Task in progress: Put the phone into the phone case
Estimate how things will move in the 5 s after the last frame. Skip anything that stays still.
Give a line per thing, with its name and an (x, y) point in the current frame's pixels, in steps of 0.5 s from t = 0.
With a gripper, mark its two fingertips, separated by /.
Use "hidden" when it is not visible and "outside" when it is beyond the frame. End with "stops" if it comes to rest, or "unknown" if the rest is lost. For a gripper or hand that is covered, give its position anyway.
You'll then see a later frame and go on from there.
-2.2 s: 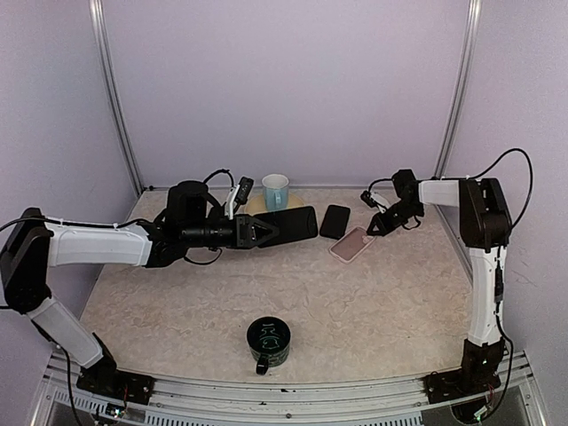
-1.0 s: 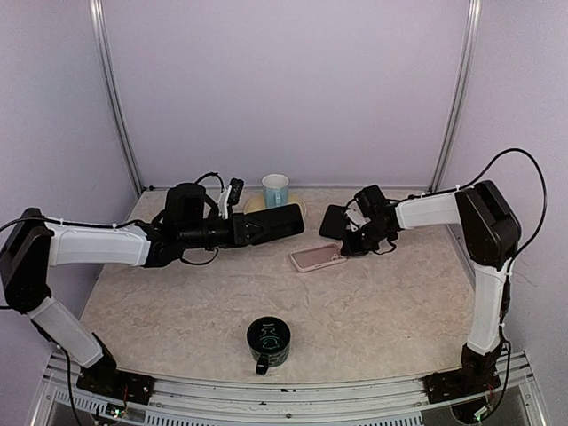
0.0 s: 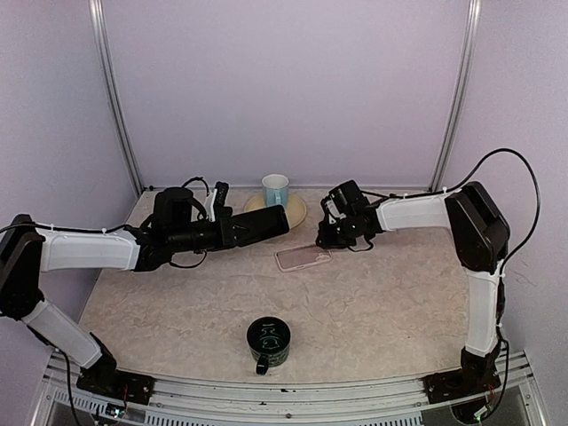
black smartphone: (259, 226) (258, 227) (256, 228) (257, 230) (265, 237) (277, 242) (288, 247) (294, 251) stops
robot's left gripper: (252, 230)/(253, 230) (250, 232)/(252, 232) (249, 232)/(250, 231) (250, 236)/(252, 235) (258, 241)/(259, 241) (274, 237)/(276, 236) (284, 250)/(285, 249) (287, 254)/(288, 253) stops
robot's right gripper: (317, 243)/(323, 243) (311, 222)/(316, 221) (315, 229)/(320, 229) (318, 231)/(322, 230) (322, 235)/(327, 234) (333, 241)/(338, 240) (334, 247)/(339, 245) (333, 248)/(337, 247) (331, 248)/(336, 246) stops

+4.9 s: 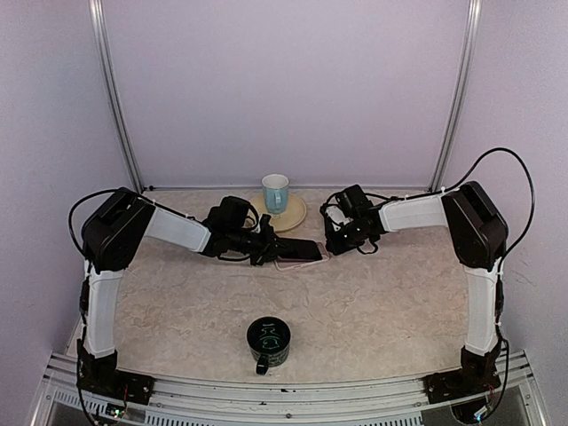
black smartphone: (296, 249) (296, 251) (296, 253) (295, 254) (295, 254) (295, 255) (295, 255) stops
robot's left gripper: (290, 252)/(291, 250) (290, 253)/(291, 252) (290, 256)/(290, 255) (289, 257)/(289, 256) (288, 258)/(288, 257) (289, 258)/(289, 256) (289, 259)/(289, 257) (289, 260)/(289, 258) (288, 261)/(288, 259) stops
robot's right gripper: (328, 248)/(333, 247) (326, 249)/(330, 248) (324, 252)/(328, 250) (323, 252)/(326, 251) (321, 253)/(324, 252) (320, 254)/(323, 253) (319, 255)/(323, 253) (319, 255)/(322, 253) (319, 256)/(324, 254) (317, 258)/(326, 255) (321, 253)/(329, 253)

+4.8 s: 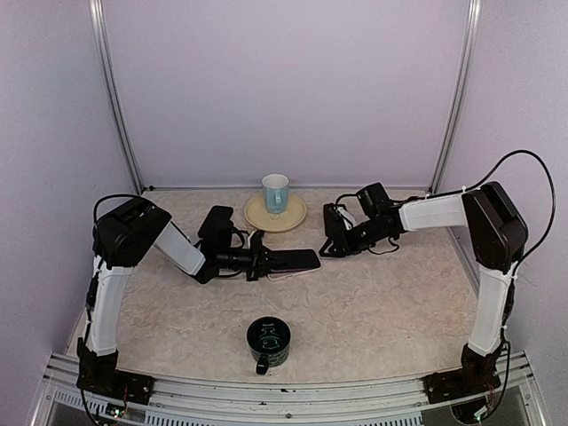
black smartphone: (293, 261) (295, 257) (297, 252) (300, 247) stops
pink phone case: (294, 265) (296, 261) (298, 257) (301, 253) (302, 251) stops
robot's left gripper: (285, 264)/(286, 262) (285, 258)/(286, 257) (287, 255)/(287, 253) (291, 252)/(291, 250) (292, 251)/(293, 249) (293, 251)/(293, 250) (293, 251)/(294, 250) (291, 250)/(292, 245) (282, 244)/(284, 237) (270, 230)/(274, 222) (271, 237)/(277, 228)
robot's right gripper: (320, 254)/(330, 253) (318, 251)/(326, 252) (318, 248)/(326, 251) (318, 244)/(325, 248) (316, 241)/(318, 246) (313, 246)/(315, 250) (315, 246)/(315, 248) (313, 246)/(313, 247) (313, 246)/(313, 247) (314, 246)/(314, 247) (318, 245)/(317, 245)

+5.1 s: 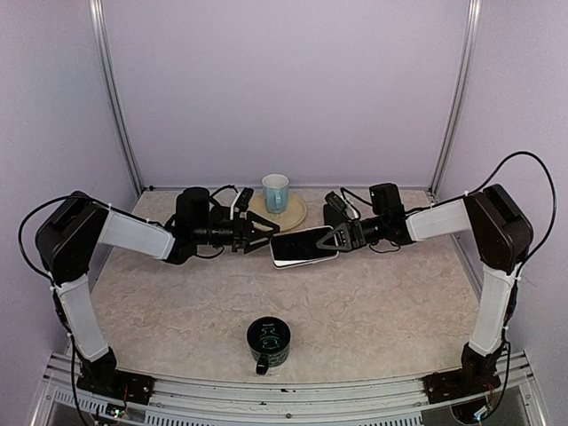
black smartphone: (304, 247) (304, 247) (304, 247) (304, 247) (304, 231) (305, 227) (306, 229) (307, 228) (308, 222) (308, 216) (309, 223)
pink phone case: (304, 248) (304, 248) (304, 248) (304, 248) (304, 232) (305, 228) (306, 229) (307, 229) (308, 223) (308, 217) (309, 223)
robot's left gripper: (273, 239)/(278, 229) (278, 240)/(280, 235) (279, 240)/(280, 238) (279, 241)/(280, 239) (281, 245)/(285, 239) (283, 244)/(285, 241) (284, 245)/(285, 243) (285, 245)/(286, 243) (286, 244)/(290, 237) (278, 226)/(282, 219) (281, 215)/(283, 210)
robot's right gripper: (318, 245)/(317, 246) (319, 246)/(318, 246) (319, 246)/(319, 247) (319, 246)/(318, 246) (319, 230)/(318, 230) (320, 227)/(319, 227) (321, 228)/(320, 228) (322, 228)/(322, 228) (322, 223)/(322, 223) (322, 218)/(322, 218) (323, 224)/(323, 225)

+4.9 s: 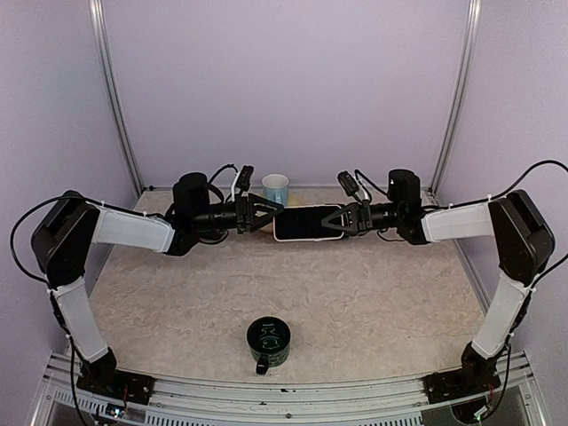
black smartphone: (309, 223) (311, 225) (309, 230) (313, 230) (313, 234) (305, 245) (298, 253) (298, 257) (298, 255) (288, 231) (288, 226)
pink phone case: (309, 223) (311, 226) (309, 230) (313, 231) (313, 235) (305, 246) (298, 254) (298, 258) (298, 255) (288, 231) (288, 226)
robot's left gripper: (280, 214)/(282, 209) (285, 216)/(286, 215) (281, 219)/(281, 217) (276, 217)/(276, 208) (277, 217)/(287, 214) (291, 224)/(300, 227) (298, 246)/(304, 250) (300, 253)/(301, 254) (299, 253)/(300, 253) (288, 225)/(289, 224) (286, 221)/(287, 220)
robot's right gripper: (323, 223)/(323, 224) (324, 227)/(324, 228) (325, 229)/(325, 229) (329, 229)/(329, 229) (327, 234)/(326, 234) (319, 245)/(319, 245) (313, 251)/(312, 251) (313, 254)/(312, 253) (314, 244)/(311, 243) (321, 231)/(319, 232) (314, 233)/(312, 234)

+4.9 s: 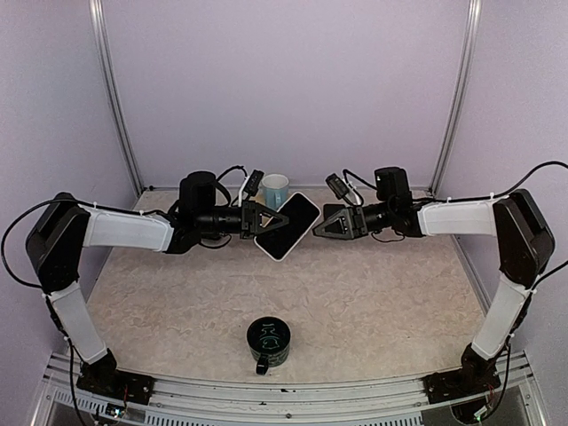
black smartphone: (288, 226) (288, 222) (290, 224) (288, 228) (286, 230) (280, 232) (276, 232) (275, 233) (277, 235) (280, 237) (283, 243)
pink phone case: (288, 226) (288, 222) (290, 224) (288, 228) (286, 230) (280, 232) (276, 232) (275, 233) (277, 235) (280, 237) (283, 243)
robot's left gripper: (287, 222)/(287, 221) (288, 218)/(289, 217) (289, 219)/(290, 218) (287, 220)/(288, 219) (285, 225)/(285, 224) (278, 228)/(279, 226) (273, 235)/(273, 233) (275, 228)/(275, 226) (277, 233)/(277, 231) (276, 235)/(279, 227) (258, 238)/(264, 223)
robot's right gripper: (316, 233)/(314, 233) (310, 236)/(309, 238) (310, 228)/(307, 230) (309, 230)/(308, 231) (310, 235)/(309, 234) (319, 228)/(315, 228) (300, 237)/(300, 241) (294, 238)/(294, 243) (292, 233)/(291, 235) stops

